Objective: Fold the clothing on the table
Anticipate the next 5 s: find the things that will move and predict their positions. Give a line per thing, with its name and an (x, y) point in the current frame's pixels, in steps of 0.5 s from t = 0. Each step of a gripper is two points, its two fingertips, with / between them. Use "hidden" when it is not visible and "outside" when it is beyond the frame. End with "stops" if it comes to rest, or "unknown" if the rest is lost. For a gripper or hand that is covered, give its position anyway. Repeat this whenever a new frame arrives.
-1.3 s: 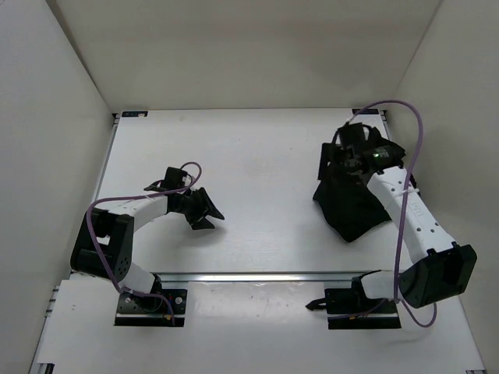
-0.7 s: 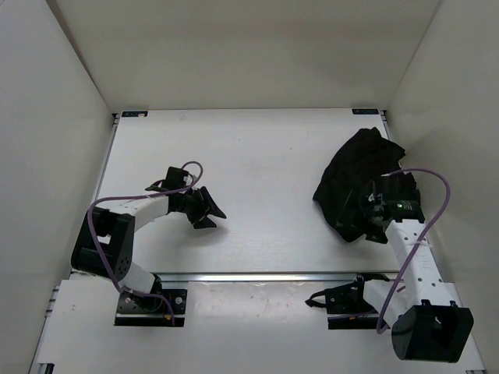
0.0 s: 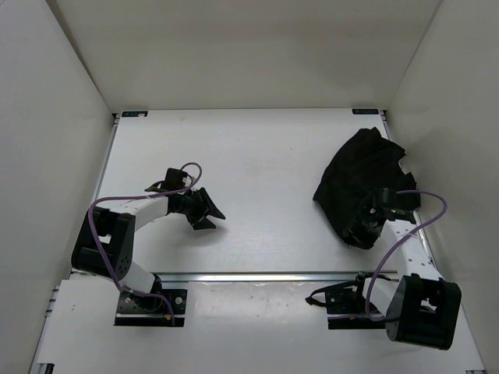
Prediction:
black pleated skirt: (364, 184) (330, 163) (294, 178) (269, 189) (270, 189) (272, 187) (264, 165) (256, 151) (259, 191) (259, 203) (258, 206)
left gripper: (226, 219)/(216, 228) (217, 207)/(208, 217) (222, 209)/(213, 218) (226, 208)/(218, 219) (230, 201)/(226, 210) (220, 171)/(218, 174) (200, 120)/(199, 123) (198, 138)/(197, 141) (204, 229)/(202, 232) (207, 245)/(205, 248) (209, 250)/(207, 253)
right gripper: (344, 235)/(349, 240) (295, 144)/(299, 147) (300, 173)/(303, 176) (303, 199)/(305, 203) (304, 209)/(306, 213) (313, 185)/(314, 188) (313, 131)/(315, 135) (300, 137)/(301, 140) (303, 232)/(305, 236) (306, 245)/(312, 253) (307, 247)/(313, 254)

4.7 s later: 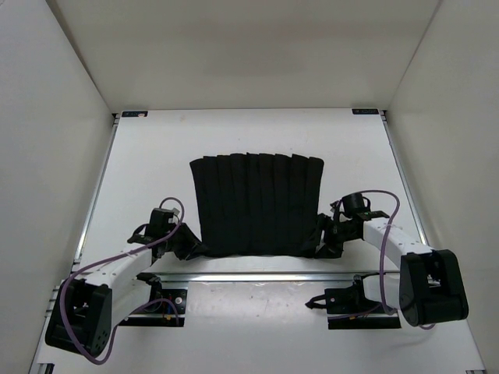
black pleated skirt: (258, 204) (258, 207) (262, 195) (266, 178) (267, 177) (267, 177) (257, 179) (245, 181) (242, 185) (240, 189) (240, 189)
left gripper: (209, 249)/(207, 252) (209, 250)/(207, 254) (212, 215)/(207, 222) (215, 169)/(206, 180) (210, 188)/(209, 202) (216, 198)/(215, 205) (221, 198)/(218, 202) (223, 198)/(221, 202) (225, 200)/(222, 204) (226, 201)/(224, 206) (220, 203)/(220, 212)
right gripper: (306, 246)/(314, 256) (309, 248)/(312, 253) (310, 208)/(318, 215) (311, 155)/(325, 167) (323, 170)/(330, 187) (326, 180)/(328, 187) (287, 175)/(290, 178) (237, 166)/(241, 170) (231, 180)/(235, 183) (226, 193)/(230, 196) (230, 189)/(236, 196)

